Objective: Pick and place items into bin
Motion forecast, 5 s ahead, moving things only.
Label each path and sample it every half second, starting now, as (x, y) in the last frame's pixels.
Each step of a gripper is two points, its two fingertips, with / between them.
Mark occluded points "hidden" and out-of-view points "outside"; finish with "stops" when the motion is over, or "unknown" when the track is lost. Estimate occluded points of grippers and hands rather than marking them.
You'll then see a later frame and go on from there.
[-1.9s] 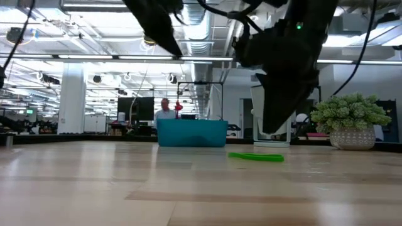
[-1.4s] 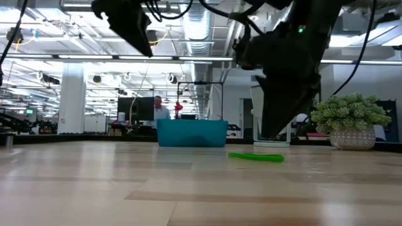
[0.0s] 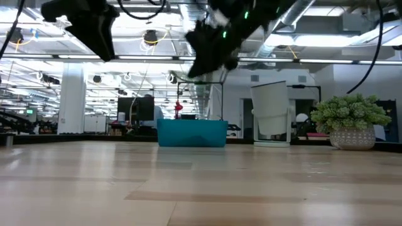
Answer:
robot's left gripper: (113, 58)/(108, 61) (105, 51)/(100, 55) (102, 48)/(98, 53) (86, 30)/(86, 32) (94, 16)/(86, 9) outside outside (99, 25)/(95, 21) (99, 36)/(96, 33) (98, 51)/(94, 47) (98, 52)/(94, 48)
robot's right gripper: (190, 76)/(190, 76) (187, 121)/(187, 121) (177, 117)/(180, 117) (204, 56)/(206, 57) (259, 23)/(256, 30) (317, 19)/(309, 26) (345, 20)/(334, 28) (353, 23)/(341, 29) (350, 41)/(338, 46) stops

